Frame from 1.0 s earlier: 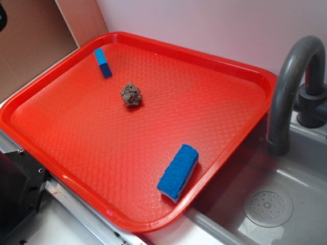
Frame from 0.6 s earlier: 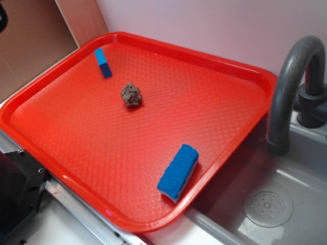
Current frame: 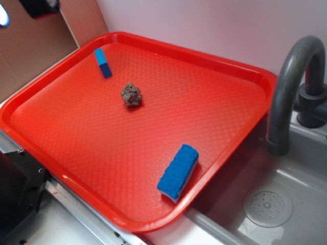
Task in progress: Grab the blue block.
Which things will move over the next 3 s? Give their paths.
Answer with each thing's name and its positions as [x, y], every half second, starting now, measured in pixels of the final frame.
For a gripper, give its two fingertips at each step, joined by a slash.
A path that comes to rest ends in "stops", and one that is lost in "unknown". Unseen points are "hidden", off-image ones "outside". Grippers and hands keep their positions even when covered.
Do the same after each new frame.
blue block: [103, 63] [103, 63] [103, 63] [103, 63] [95, 56] [85, 47] [76, 38]
black robot gripper: [6, 32]/[34, 17] [41, 49]/[73, 31] [64, 56]/[94, 41] [86, 63]/[114, 50] [85, 58]/[108, 48] [77, 51]/[97, 43] [69, 44]/[85, 39]

